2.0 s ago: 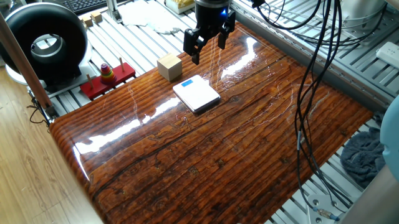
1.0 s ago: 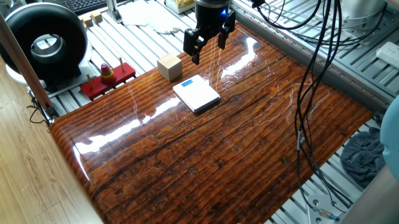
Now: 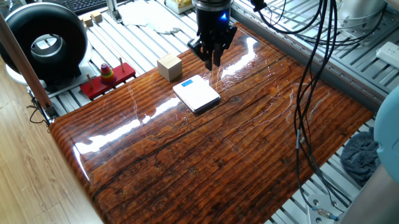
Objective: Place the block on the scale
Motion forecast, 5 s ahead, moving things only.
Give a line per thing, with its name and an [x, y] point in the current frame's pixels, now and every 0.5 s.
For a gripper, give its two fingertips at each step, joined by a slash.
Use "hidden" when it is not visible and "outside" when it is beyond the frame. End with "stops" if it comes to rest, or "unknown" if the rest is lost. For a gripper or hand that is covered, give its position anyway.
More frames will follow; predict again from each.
gripper: [213, 67]/[213, 67] [213, 68]/[214, 68] [211, 62]/[211, 62] [205, 53]/[205, 53] [198, 54]/[198, 53] [197, 54]/[197, 54] [194, 54]/[195, 54] [190, 53]/[191, 53] [186, 51]/[186, 50] [179, 44]/[180, 44] [174, 37]/[180, 33]

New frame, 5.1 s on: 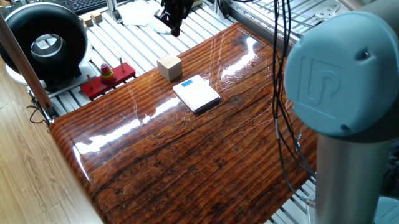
gripper: [171, 37]/[179, 33] [168, 40]/[180, 33] [163, 42]/[178, 34] [163, 41]/[178, 33] [164, 42]/[177, 35] [167, 43]/[179, 36] [167, 43]/[180, 35] [163, 45]/[177, 37] [157, 47]/[174, 40] [154, 50]/[172, 43] [152, 55]/[171, 47]

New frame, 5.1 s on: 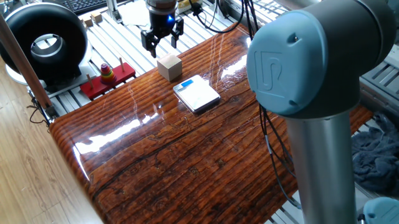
wooden cube block: [170, 67] [170, 67] [170, 67] [170, 66] [172, 65] [175, 62] [180, 60] [184, 64] [188, 68] [191, 73] [194, 78]
gripper: [154, 56]/[173, 48] [157, 61]/[174, 51] [159, 65]/[175, 55] [162, 67]/[176, 57] [166, 66]/[171, 62] [171, 60]/[175, 58] [177, 57]/[180, 55] [180, 62]/[183, 60] [185, 66]/[187, 65] [188, 72]/[190, 71] [190, 76]/[192, 75]

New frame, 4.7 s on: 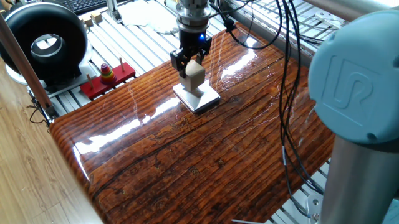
gripper: [188, 73]/[191, 72] [191, 77]/[193, 75] [190, 80]/[198, 76] [187, 82]/[199, 75] [184, 83]/[199, 74] [184, 83]/[200, 74] [182, 83]/[201, 71] [181, 84]/[200, 72] [180, 79]/[199, 67] [189, 64]/[193, 61] [189, 57]/[189, 57]

